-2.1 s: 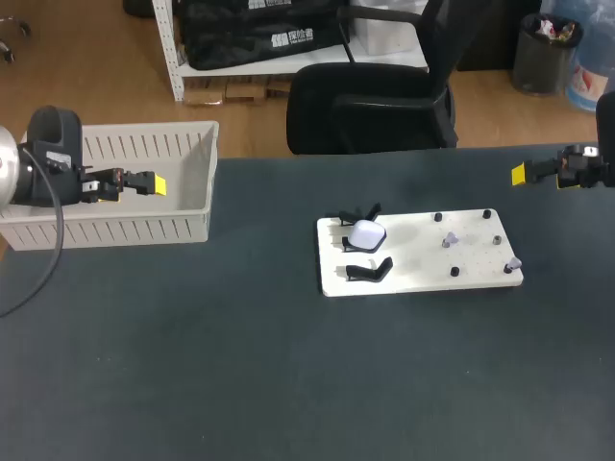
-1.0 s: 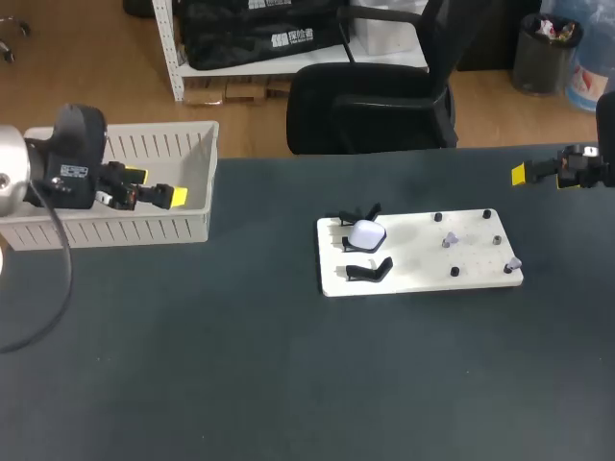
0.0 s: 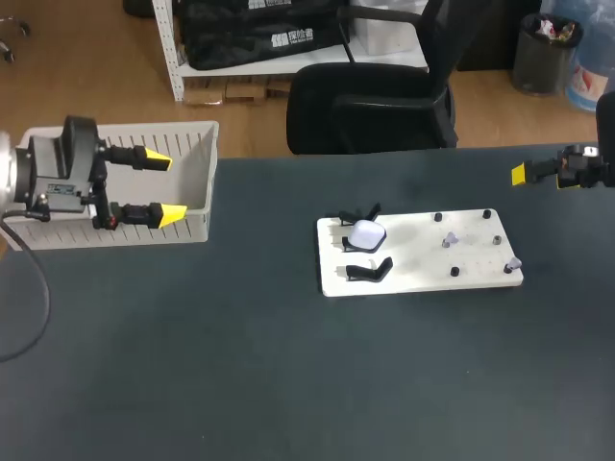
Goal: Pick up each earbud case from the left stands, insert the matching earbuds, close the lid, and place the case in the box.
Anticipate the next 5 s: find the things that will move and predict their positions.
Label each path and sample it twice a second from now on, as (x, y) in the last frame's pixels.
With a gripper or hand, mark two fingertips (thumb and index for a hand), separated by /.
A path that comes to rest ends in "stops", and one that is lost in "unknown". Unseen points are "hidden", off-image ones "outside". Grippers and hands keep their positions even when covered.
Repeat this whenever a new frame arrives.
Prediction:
robot's left gripper: (170, 164)/(183, 208) (193, 176)/(204, 221) (247, 189)/(256, 232) (296, 208)/(303, 251) (305, 208)/(313, 250) (327, 219)/(337, 259) (343, 218)/(352, 254) (353, 222)/(360, 252) (359, 224)/(365, 251) (363, 228)/(368, 247) (365, 230)/(369, 246)

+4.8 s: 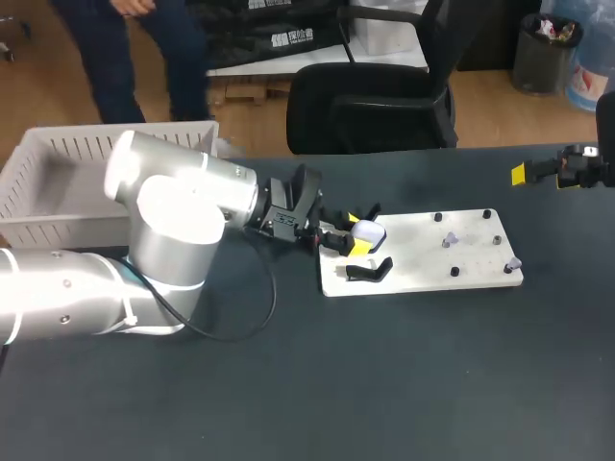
lavender earbud case: (366, 234) (366, 232) (367, 228) (365, 206) (384, 191) (405, 189) (409, 193) (405, 191) (394, 188) (383, 188) (384, 185)
black office chair: (384, 82) (384, 82) (384, 82) (384, 82) (384, 82) (376, 81) (367, 79) stops
human hand on the left: (154, 7)/(146, 12) (107, 26)/(102, 38) (152, 72)/(149, 86) (255, 78)/(253, 95) (482, 88)/(475, 103) outside outside outside outside outside outside
human hand on the right: outside (293, 1)/(299, 6) (273, 19)/(284, 31) (338, 63)/(341, 74) (525, 12)/(540, 24) outside outside outside outside outside outside
robot's left gripper: (365, 229)/(369, 246) (366, 233)/(369, 245) (367, 231)/(369, 240) (367, 210)/(368, 220) (385, 193)/(387, 204) (408, 190)/(409, 202) (413, 196)/(414, 208) (411, 201)/(412, 213) (394, 191)/(396, 202) (388, 193)/(389, 203) (389, 187)/(390, 198)
robot's right gripper: (517, 180)/(559, 183) (517, 180)/(559, 183) (517, 180)/(559, 183) (507, 185)/(548, 186) (457, 205)/(498, 203) (428, 216)/(467, 214) (422, 209)/(460, 206) (420, 202)/(459, 198) (444, 200)/(485, 193) (489, 223)/(537, 213) (509, 242)/(563, 231)

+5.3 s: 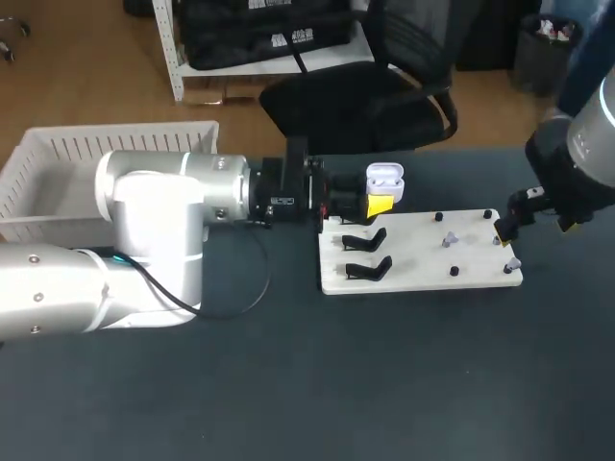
lavender earbud: (514, 264) (514, 264) (514, 264) hidden hidden hidden hidden hidden hidden hidden (488, 216)
robot's right gripper: (506, 241)/(562, 228) (512, 252)/(571, 237) (506, 266)/(564, 250) (511, 273)/(547, 257) (509, 275)/(533, 263) (510, 272)/(529, 264) (513, 269)/(522, 265) (515, 259)/(525, 255) (518, 249)/(529, 246) (515, 239)/(527, 237) (483, 220)/(495, 222)

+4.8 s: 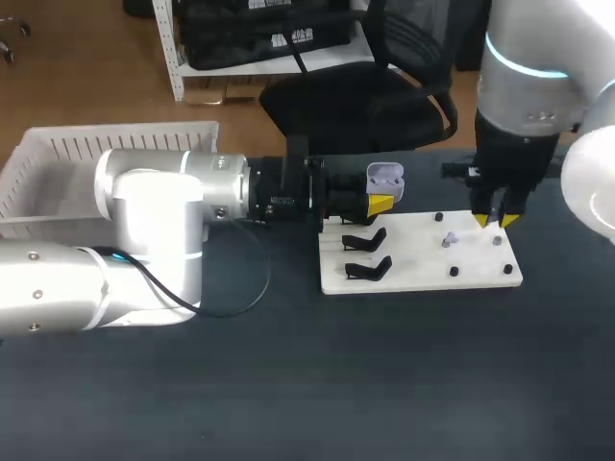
lavender earbud: (493, 217) (481, 214) (473, 216) (438, 177) (408, 172) (395, 171) (392, 171) (392, 172) (394, 174) stops
robot's right gripper: (489, 223)/(501, 223) (479, 219)/(490, 224) (472, 219)/(482, 226) (438, 179)/(448, 185) (408, 175)/(417, 181) (396, 174)/(406, 178) (394, 175)/(403, 178) (394, 175)/(404, 178) (396, 178)/(406, 181) stops

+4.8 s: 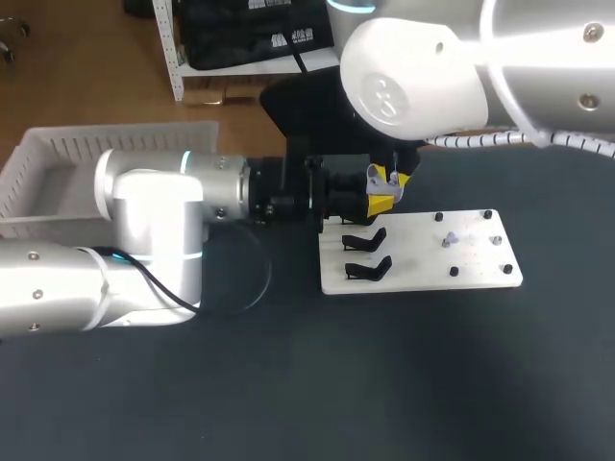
robot's right gripper: (395, 181)/(405, 185) (394, 183)/(404, 186) (393, 182)/(402, 186) (390, 182)/(402, 186) (382, 156)/(410, 165) (399, 167)/(462, 190) (435, 196)/(500, 216) (446, 211)/(504, 232) (452, 231)/(508, 249) (443, 234)/(495, 249) (437, 232)/(475, 246)

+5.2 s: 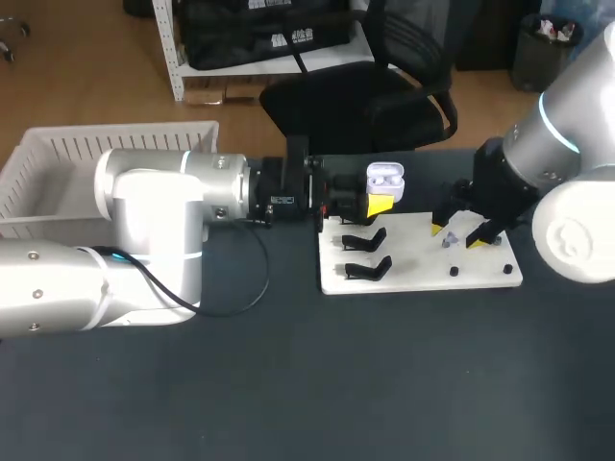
lavender earbud: (451, 238) (451, 238) (451, 238) (451, 238) (451, 238) (452, 237) (461, 225) (460, 216) (434, 201) (396, 183) (382, 179)
robot's right gripper: (437, 234)/(469, 246) (442, 239)/(466, 248) (443, 241)/(465, 249) (444, 242)/(463, 250) (446, 243)/(461, 249) (448, 243)/(457, 247) (456, 232)/(466, 235) (459, 230)/(471, 231) (428, 203)/(440, 203) (387, 179)/(399, 178) (376, 177)/(387, 175)

